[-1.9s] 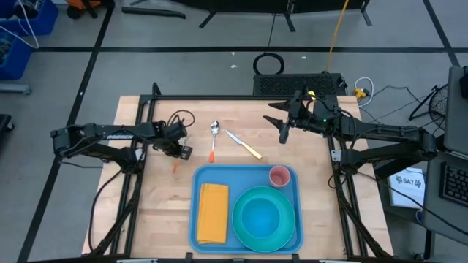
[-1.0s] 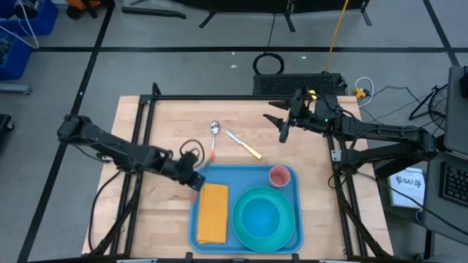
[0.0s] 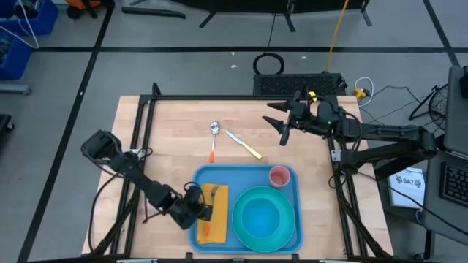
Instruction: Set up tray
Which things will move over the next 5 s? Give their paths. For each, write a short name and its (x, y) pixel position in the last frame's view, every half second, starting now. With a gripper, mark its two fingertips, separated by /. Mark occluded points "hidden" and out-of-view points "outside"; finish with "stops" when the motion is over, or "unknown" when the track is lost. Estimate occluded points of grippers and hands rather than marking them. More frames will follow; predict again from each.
orange-handled fork: (211, 211) (205, 212) (208, 216) (205, 217) stops
robot's left gripper: (213, 213)/(213, 213) (207, 214)/(207, 214) (208, 218)/(209, 218) (202, 220)/(207, 221) (201, 209)/(205, 210) (197, 184)/(201, 186) (199, 147)/(204, 149) (206, 138)/(210, 139) (211, 141)/(215, 144) stops

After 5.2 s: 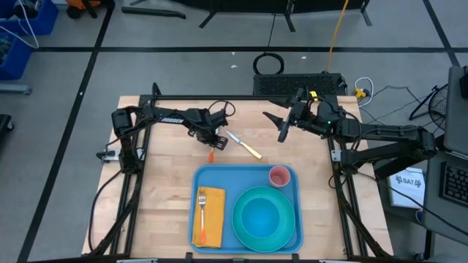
orange-handled spoon: (214, 141) (215, 143) (215, 146) (216, 162) (226, 189) (238, 198) (244, 198) stops
robot's left gripper: (212, 143)/(216, 145) (215, 146)/(216, 146) (213, 146)/(213, 146) (214, 163)/(215, 164) (219, 193)/(219, 194) (219, 207)/(219, 207) (230, 192)/(230, 192) (235, 174)/(237, 179) (242, 168)/(243, 174) (248, 170)/(247, 176) (248, 178)/(246, 184)

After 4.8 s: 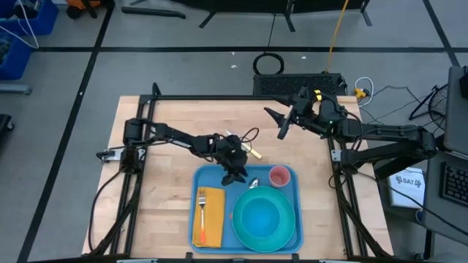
robot's left gripper: (248, 177)/(246, 182) (252, 176)/(249, 182) (251, 178)/(249, 183) (255, 179)/(253, 185) (255, 177)/(253, 183) (256, 186)/(256, 186) (257, 180)/(256, 180) (253, 179)/(253, 179) (242, 166)/(242, 166) (226, 151)/(226, 151) (218, 150)/(218, 150)
robot's right gripper: (265, 108)/(271, 97) (265, 107)/(271, 97) (266, 107)/(271, 96) (266, 106)/(271, 96) (266, 106)/(272, 95) (266, 105)/(272, 95) (266, 106)/(272, 95) (265, 110)/(270, 100) (265, 131)/(268, 121) (258, 147)/(260, 139) (254, 168)/(256, 162)

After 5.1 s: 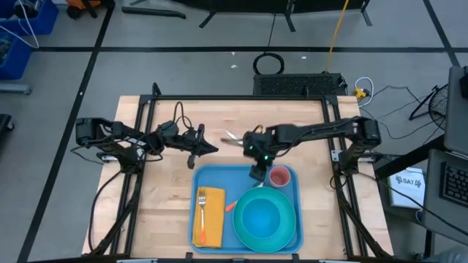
orange-handled spoon: (245, 196) (245, 196) (245, 196) (245, 196) (245, 196) (245, 196) (245, 196) (245, 196) (244, 195) (239, 195) (234, 196)
robot's right gripper: (254, 176)/(257, 171) (257, 178)/(259, 172) (256, 179)/(259, 173) (258, 180)/(260, 175) (258, 183)/(261, 178) (260, 184)/(262, 179) (261, 186)/(263, 182) (261, 181)/(261, 181) (259, 177)/(259, 177) (249, 172)/(249, 172) (240, 171)/(240, 171)

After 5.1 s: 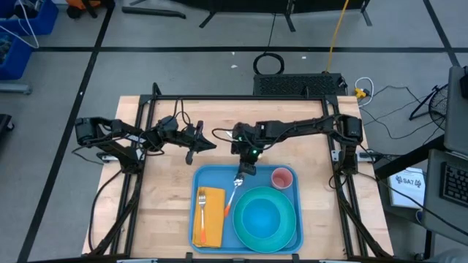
orange-handled spoon: (233, 196) (233, 202) (233, 205) (233, 209) (233, 210) stops
robot's left gripper: (216, 147)/(216, 147) (216, 146)/(216, 146) (217, 144)/(217, 145) (217, 144)/(217, 144) (217, 155)/(217, 156) (218, 175)/(217, 178) (222, 178)/(220, 185) (227, 182)/(224, 189) stops
robot's right gripper: (239, 172)/(239, 172) (233, 178)/(233, 178) (229, 184)/(229, 184) (217, 188)/(217, 188) (212, 171)/(212, 171) (227, 134)/(228, 130) (239, 130)/(240, 122) (245, 124)/(247, 116) (253, 128)/(255, 120) (286, 129)/(289, 122) (291, 132)/(293, 126)

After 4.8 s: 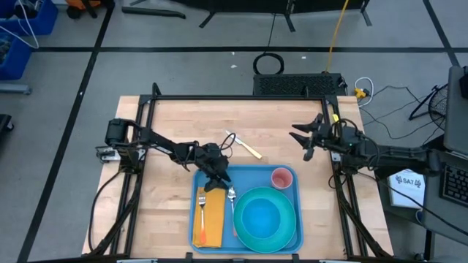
orange-handled spoon: (233, 210) (233, 216) (233, 216) (233, 216) (233, 216) (234, 216) (235, 218) (235, 219) stops
robot's left gripper: (230, 184)/(228, 191) (226, 187)/(224, 193) (223, 183)/(222, 190) (225, 189)/(224, 197) (229, 189)/(227, 197) (228, 191)/(226, 199) (232, 195)/(230, 202) (234, 193)/(231, 200) (235, 193)/(233, 200) (233, 197)/(233, 198) (232, 198)/(231, 200)

